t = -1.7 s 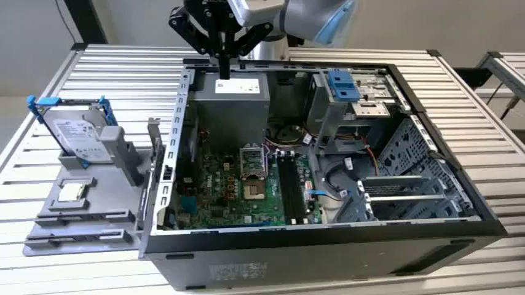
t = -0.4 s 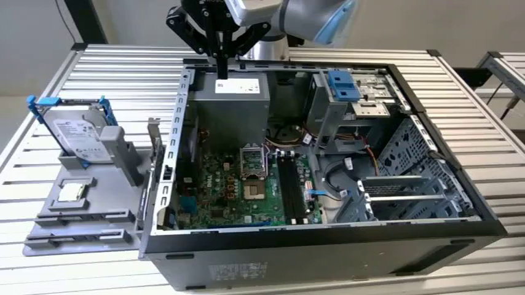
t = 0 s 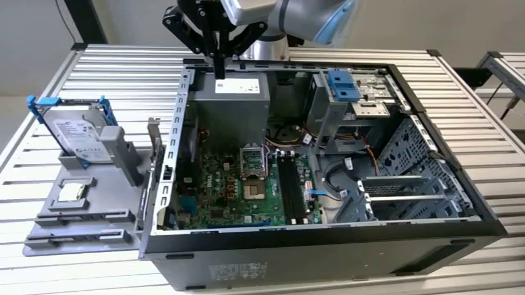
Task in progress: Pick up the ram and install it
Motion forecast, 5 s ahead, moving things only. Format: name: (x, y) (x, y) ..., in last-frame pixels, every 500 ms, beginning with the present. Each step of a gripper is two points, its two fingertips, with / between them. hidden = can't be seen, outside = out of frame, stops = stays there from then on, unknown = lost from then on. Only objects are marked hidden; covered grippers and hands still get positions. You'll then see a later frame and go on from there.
black robot gripper: (217, 79)/(222, 79) (213, 79)/(218, 79) (206, 79)/(211, 79) (198, 79)/(203, 79) (191, 79)/(196, 79) (184, 79)/(189, 79) (177, 79)/(182, 79) (171, 79)/(176, 79) (165, 79)/(170, 79) (160, 79)/(165, 79) (156, 79)/(161, 79)

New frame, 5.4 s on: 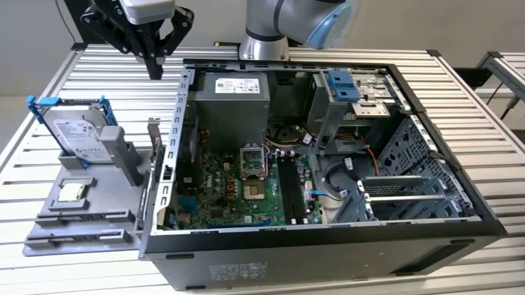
black robot gripper: (153, 79)/(158, 79) (150, 79)/(155, 79) (146, 79)/(151, 79) (142, 79)/(148, 79) (137, 79)/(143, 79) (133, 79)/(138, 79) (127, 79)/(132, 79) (120, 79)/(125, 79) (112, 79)/(117, 79) (106, 79)/(111, 79) (99, 79)/(104, 79)

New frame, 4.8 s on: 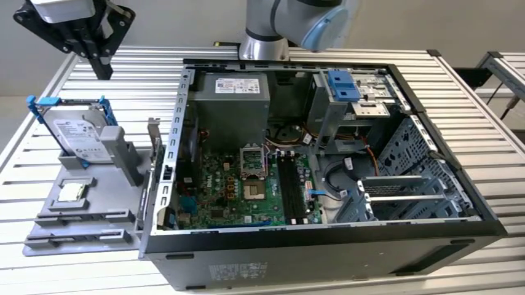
black robot gripper: (102, 79)/(107, 79) (95, 79)/(100, 79) (88, 79)/(93, 79) (81, 79)/(87, 79) (71, 79)/(75, 79) (58, 79)/(63, 79) (51, 79)/(56, 79) (48, 79)/(53, 79) (48, 79)/(53, 79) (47, 82)/(51, 83) (42, 90)/(47, 91)

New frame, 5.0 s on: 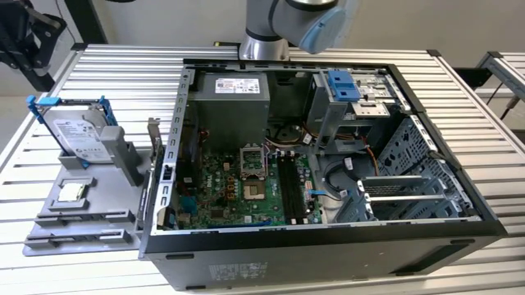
black robot gripper: (42, 90)/(47, 91) (34, 104)/(39, 105) (26, 116)/(31, 117) (14, 133)/(20, 134) (5, 148)/(10, 149) (1, 158)/(5, 159) (0, 163)/(2, 163) stops

